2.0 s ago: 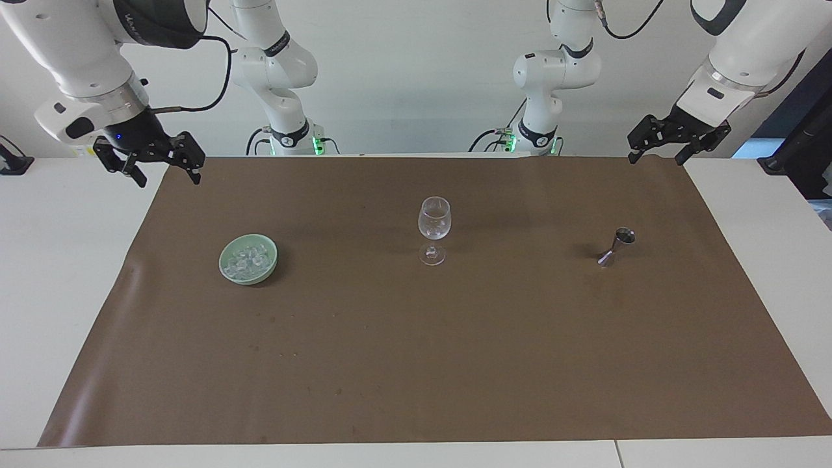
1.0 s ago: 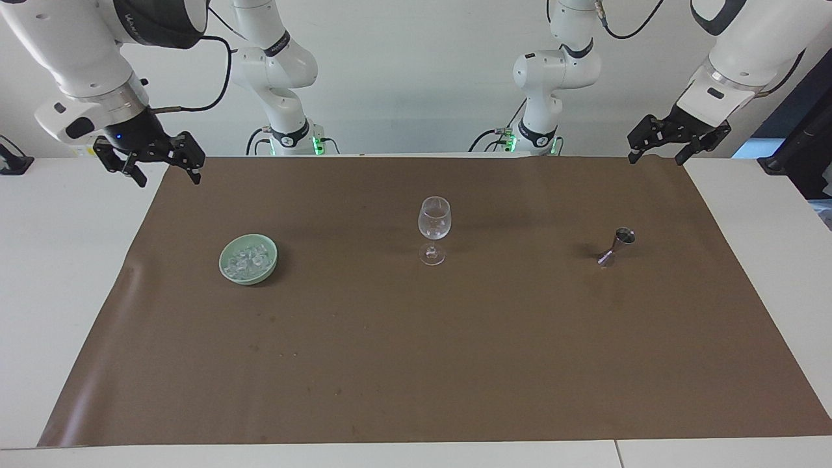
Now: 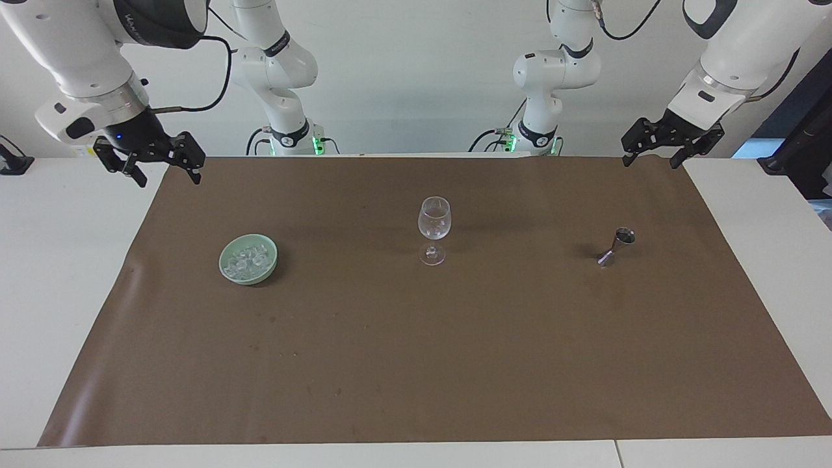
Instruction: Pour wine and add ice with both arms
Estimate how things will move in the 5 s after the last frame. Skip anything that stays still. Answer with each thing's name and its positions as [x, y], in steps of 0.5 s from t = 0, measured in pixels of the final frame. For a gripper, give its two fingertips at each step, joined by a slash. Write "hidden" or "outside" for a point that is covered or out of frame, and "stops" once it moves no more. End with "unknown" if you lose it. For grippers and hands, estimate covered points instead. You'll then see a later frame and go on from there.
robot's left gripper: [629, 163]/[672, 165] [635, 206]/[676, 206] [657, 233]/[690, 228] [656, 239]/[672, 224] [657, 249]/[661, 230] [662, 273]/[653, 246] [660, 265]/[649, 238] [645, 258]/[637, 231] [640, 259]/[623, 232] [639, 259]/[618, 232] [634, 259]/[611, 233]

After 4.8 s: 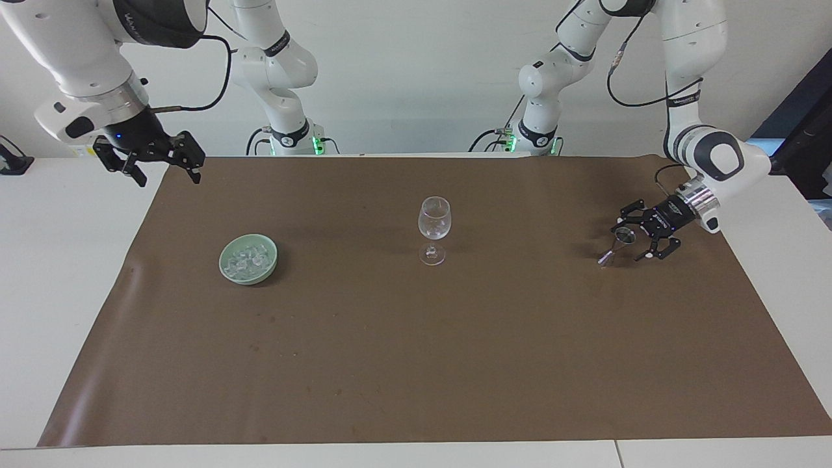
metal jigger: [616, 248] [616, 248] [616, 248] [616, 248] [610, 232] [590, 216] [539, 204] [488, 203] [473, 205] stops
robot's left gripper: [636, 259]/[614, 233] [634, 261]/[611, 236] [626, 264]/[603, 240] [615, 257]/[608, 251] [621, 248]/[615, 242] [591, 224]/[585, 218] [535, 215]/[531, 208] [486, 214]/[483, 207] [473, 216]/[470, 210] [469, 220]/[467, 214] [475, 220]/[475, 214]

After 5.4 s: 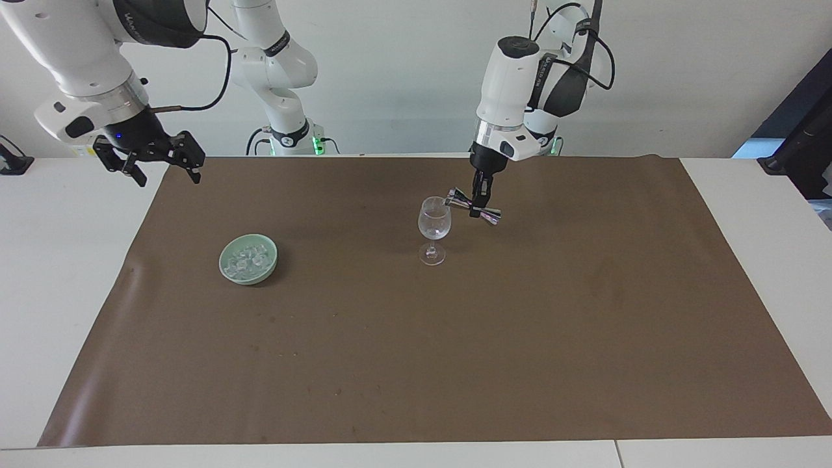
metal jigger: [473, 207] [471, 205] [466, 204] [464, 202] [464, 204] [467, 208] [480, 211] [510, 216] [567, 226] [609, 245] [633, 261]
robot's left gripper: [475, 216]/[475, 211] [472, 213]/[473, 208] [468, 214]/[470, 209] [466, 210]/[468, 205] [466, 210]/[468, 205] [467, 216]/[468, 210] [479, 219]/[479, 213] [510, 227]/[509, 220] [570, 237]/[566, 229] [613, 256]/[607, 249] [639, 273]/[632, 267]
robot's right gripper: [145, 182]/[195, 180] [145, 182]/[195, 180] [145, 182]/[195, 180] [146, 182]/[196, 180] [148, 182]/[198, 179] [167, 199]/[214, 195] [208, 224]/[250, 219] [219, 243]/[257, 239] [229, 252]/[263, 249] stops

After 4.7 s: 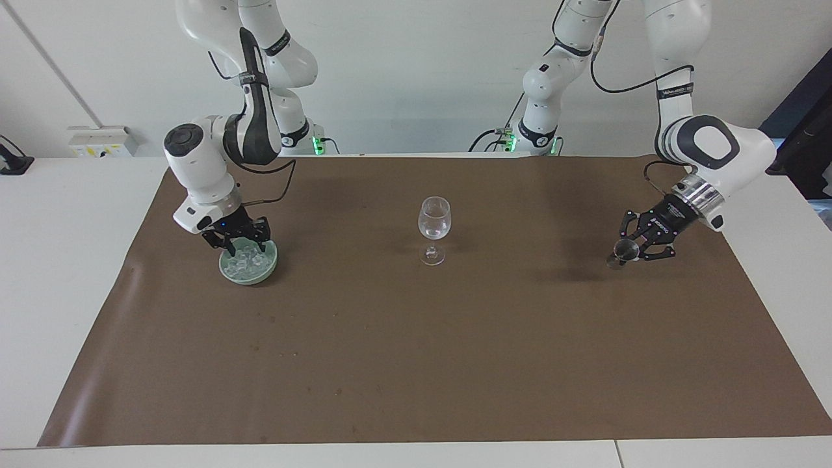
metal jigger: [623, 254] [640, 265] [643, 268] [638, 265] stops
clear ice cube: [246, 257] [246, 257] [246, 257] [246, 257] [246, 257] [246, 257] [246, 257] [246, 257] [244, 253] [281, 243] [358, 227]
robot's left gripper: [623, 265]/[616, 258] [642, 279]/[635, 273] [647, 277]/[639, 272] [642, 274]/[634, 270] [636, 273]/[628, 269] [645, 275]/[620, 263] [650, 273]/[615, 254] [649, 266]/[616, 246] [657, 253]/[629, 231] [685, 237]/[664, 212] [683, 226]/[676, 200]
robot's right gripper: [233, 255]/[261, 251] [229, 256]/[258, 252] [231, 261]/[258, 257] [231, 260]/[258, 256] [232, 260]/[257, 256] [234, 261]/[255, 257] [239, 261]/[250, 259] [239, 261]/[249, 259] [232, 254]/[242, 253] [268, 243]/[279, 243] [356, 231]/[367, 232]

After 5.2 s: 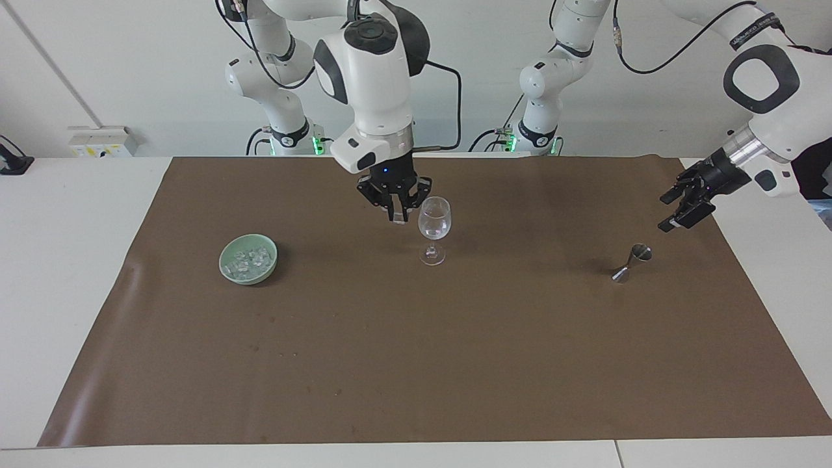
clear ice cube: [398, 218] [434, 200] [439, 205] [441, 203] [437, 204] [436, 215] [435, 229] stops
robot's left gripper: [664, 227]/[665, 202] [646, 224]/[656, 200] [640, 204]/[672, 194] [633, 169]/[673, 166] [632, 160]/[674, 159] [635, 166]/[678, 165] [633, 170]/[676, 170] [633, 170]/[676, 170] [632, 173]/[676, 173] [625, 175]/[669, 176] [621, 176]/[665, 177]
robot's right gripper: [393, 219]/[405, 220] [430, 201]/[441, 201] [435, 209]/[446, 209] [436, 205]/[447, 205] [432, 207]/[442, 207] [432, 206]/[443, 206] [429, 206]/[446, 206] [424, 208]/[442, 207] [343, 223]/[378, 227] [228, 195]/[272, 206] [129, 174]/[172, 184]

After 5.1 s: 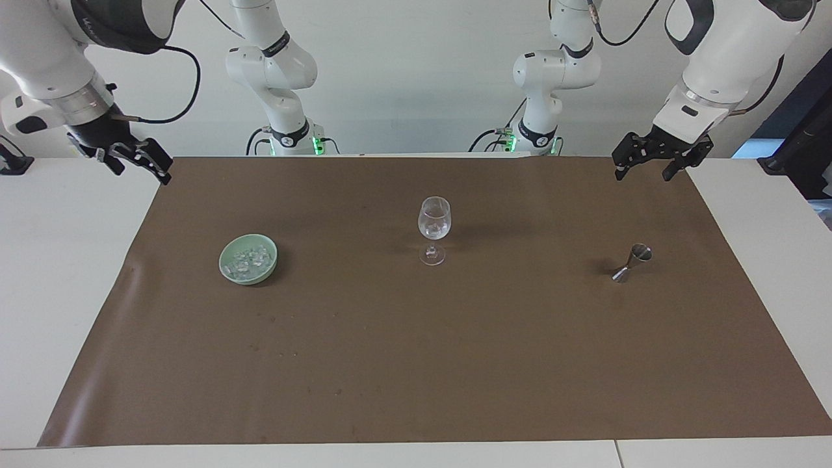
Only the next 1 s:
robot's right gripper: [120, 170]/[164, 179] [131, 163]/[175, 168] [136, 162]/[182, 166]

